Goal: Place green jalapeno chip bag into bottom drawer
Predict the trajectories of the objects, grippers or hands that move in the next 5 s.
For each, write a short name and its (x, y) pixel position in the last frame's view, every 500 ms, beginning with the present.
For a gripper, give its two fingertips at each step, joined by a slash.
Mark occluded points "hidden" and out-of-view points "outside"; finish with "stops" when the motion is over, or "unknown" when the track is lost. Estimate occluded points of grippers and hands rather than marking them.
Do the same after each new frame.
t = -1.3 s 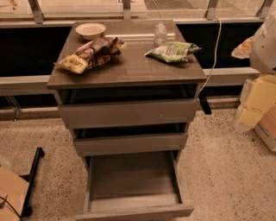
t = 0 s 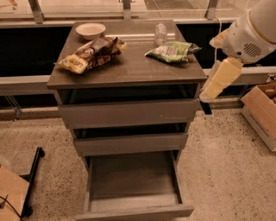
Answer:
green jalapeno chip bag: (172, 52) (172, 52) (172, 52) (172, 52) (172, 52) (172, 52) (171, 52) (167, 50) (166, 49) (167, 49) (172, 47)
robot gripper: (204, 99)/(211, 43) (201, 100)/(211, 47) (186, 96)/(204, 52) (176, 84)/(195, 51) (173, 73)/(190, 49) (172, 63)/(187, 46) (172, 53)/(183, 44) (172, 48)/(177, 43) (172, 46)/(173, 43) (174, 44)/(176, 41) (182, 41)/(184, 38)

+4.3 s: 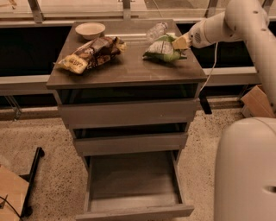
green jalapeno chip bag: (166, 49) (171, 47) (163, 61) (146, 94) (133, 133) (129, 156) (130, 163) (131, 169) (132, 173) (133, 175) (137, 179)
robot gripper: (172, 44)/(174, 42) (179, 42)/(181, 39) (172, 54)/(175, 50) (154, 85)/(157, 81) (140, 126)/(143, 122) (135, 151)/(138, 148) (135, 158)/(137, 155) (136, 166)/(138, 163) (136, 170)/(138, 167) (136, 171)/(138, 169) (141, 176)/(143, 173)

